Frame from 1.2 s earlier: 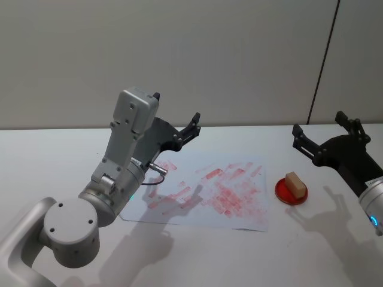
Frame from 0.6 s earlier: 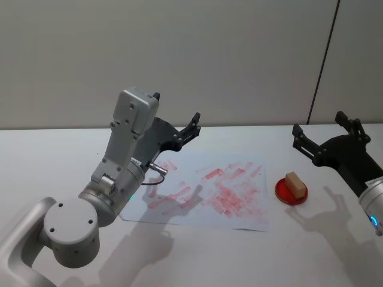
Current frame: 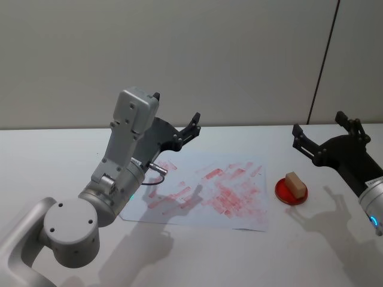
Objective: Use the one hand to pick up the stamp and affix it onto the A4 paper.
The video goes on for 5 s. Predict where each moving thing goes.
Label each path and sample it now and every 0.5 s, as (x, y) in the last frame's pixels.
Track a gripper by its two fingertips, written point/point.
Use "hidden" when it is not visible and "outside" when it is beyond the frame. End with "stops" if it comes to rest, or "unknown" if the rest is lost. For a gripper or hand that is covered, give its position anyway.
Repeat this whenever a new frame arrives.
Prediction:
wooden block stamp: (295, 185) (295, 185) (295, 185) (295, 185) (295, 185) (295, 185) (293, 182) (279, 166) (251, 157) (226, 173) (216, 188)
robot's right gripper: (297, 128)/(338, 116) (300, 134)/(340, 122) (295, 156)/(334, 144) (281, 174)/(316, 161) (277, 183)/(311, 170) (280, 184)/(304, 174) (288, 182)/(297, 178) (278, 162)/(286, 159) (238, 148)/(246, 144) (212, 169)/(219, 165) (211, 189)/(217, 185)

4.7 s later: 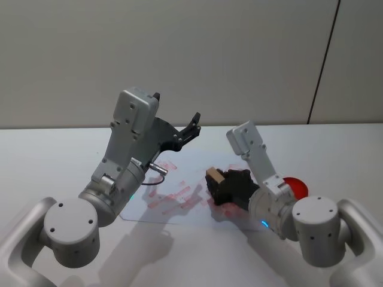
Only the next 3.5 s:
wooden block stamp: (215, 180) (217, 193) (218, 178) (262, 161) (294, 161) (302, 171) (298, 179) (296, 182)
robot's right gripper: (210, 178)/(216, 173) (212, 192)/(218, 187) (212, 176)/(219, 172) (246, 147)/(254, 143) (292, 159)/(300, 156) (298, 169)/(305, 166) (292, 176)/(301, 172) (282, 181)/(306, 170)

